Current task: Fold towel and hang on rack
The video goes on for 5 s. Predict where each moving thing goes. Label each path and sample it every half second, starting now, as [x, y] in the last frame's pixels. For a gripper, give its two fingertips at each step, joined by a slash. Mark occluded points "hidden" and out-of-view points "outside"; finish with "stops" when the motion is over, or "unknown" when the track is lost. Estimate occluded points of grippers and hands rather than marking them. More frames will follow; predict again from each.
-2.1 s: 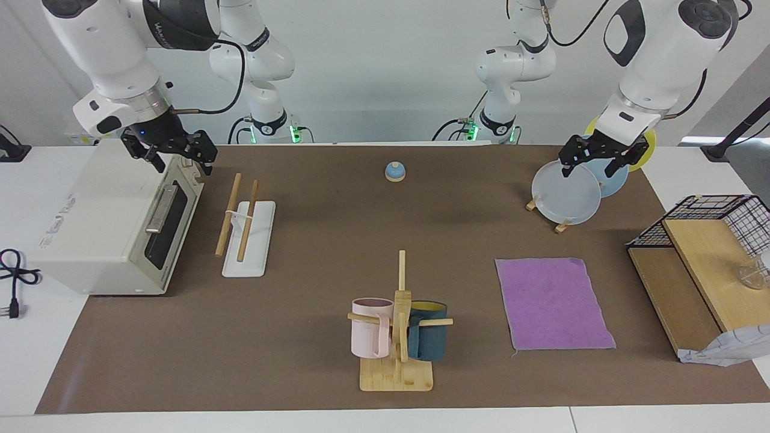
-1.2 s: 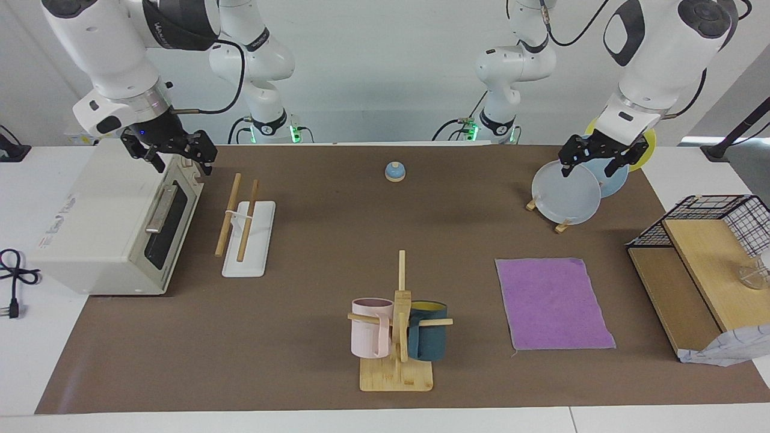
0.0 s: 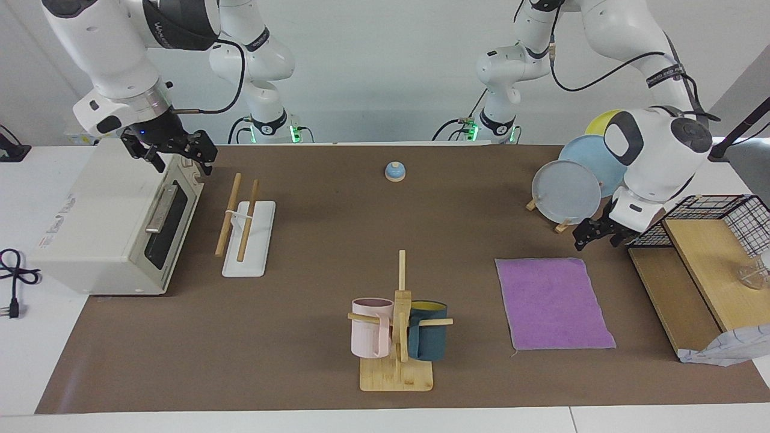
purple and grey towel: [553, 303] [553, 303] [553, 303] [553, 303] [553, 303] [553, 303] [553, 303] [553, 303] [553, 303] [529, 300] [523, 300]
robot's left gripper: [581, 257]/[612, 252] [574, 273]/[600, 267] [577, 272]/[593, 266] [575, 270]/[587, 265] [579, 269]/[587, 266] [580, 269]/[587, 266] [579, 269]/[581, 268] [580, 268]/[580, 268] [581, 266]/[582, 266] [514, 259]/[515, 259] [503, 261]/[504, 261]

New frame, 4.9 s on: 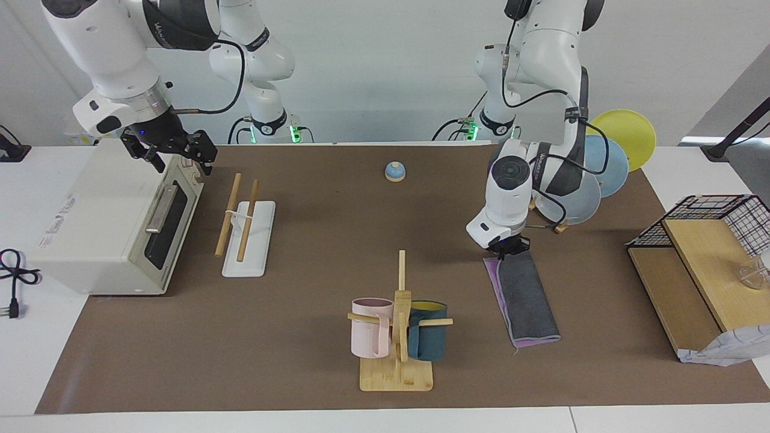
purple and grey towel: [523, 300] [523, 299] [522, 298] [522, 298] [522, 298] [521, 297] [522, 296] [528, 285] [498, 240] [470, 222] [459, 221]
robot's left gripper: [502, 260]/[503, 260] [497, 256]/[517, 256] [523, 256]/[553, 256] [515, 268]/[541, 268] [516, 271]/[535, 270] [519, 271]/[527, 271] [523, 269]/[524, 269] [530, 256]/[531, 255] [505, 232]/[506, 232] [479, 210]/[479, 210] [469, 210]/[469, 209]
robot's right gripper: [164, 169]/[207, 172] [164, 169]/[207, 172] [168, 167]/[211, 169] [188, 169]/[230, 167] [203, 167]/[242, 166] [251, 173]/[277, 179] [303, 182]/[320, 194] [341, 191]/[348, 210] [386, 189]/[386, 211] [420, 178]/[419, 200] [432, 172]/[431, 193]

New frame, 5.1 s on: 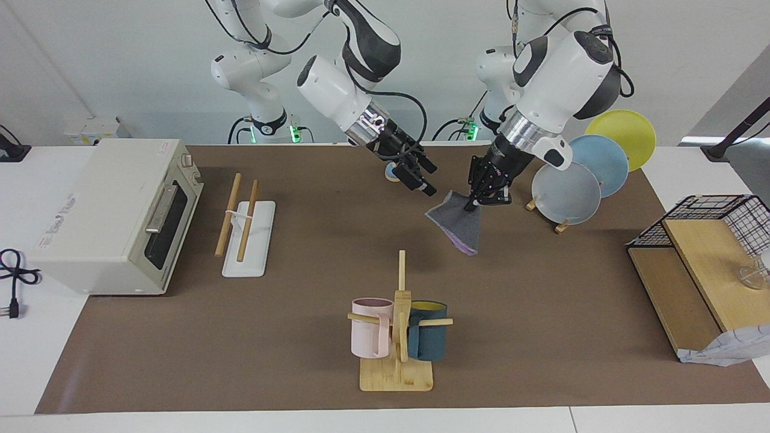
purple and grey towel: [457, 221] [452, 223] [452, 223] [451, 223] [450, 225] [450, 225] [418, 229] [331, 221] [265, 216] [242, 215] [235, 212]
robot's left gripper: [469, 210]/[468, 209] [463, 209]/[462, 208] [462, 209]/[462, 208] [461, 208]/[461, 207] [461, 208]/[461, 207] [464, 213]/[460, 206] [487, 225]/[474, 196] [549, 234]/[550, 212] [572, 219]/[598, 207] [577, 188]/[615, 183] [566, 171]/[604, 167]
robot's right gripper: [433, 172]/[433, 193] [439, 186]/[438, 209] [439, 194]/[436, 217] [447, 200]/[447, 220] [452, 213]/[452, 215] [451, 214]/[452, 214] [407, 212]/[408, 212] [316, 198]/[317, 199] [252, 196]/[253, 196] [227, 193]/[228, 193] [207, 192]/[208, 192]

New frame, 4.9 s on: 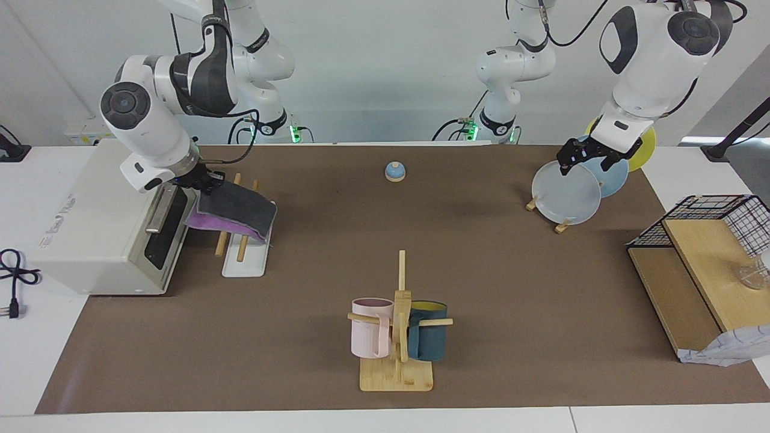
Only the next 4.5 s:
robot's right gripper: [207, 191]/[208, 191] [206, 192]/[207, 192] [201, 194]/[203, 194] [183, 190]/[214, 190] [164, 164]/[207, 164] stops

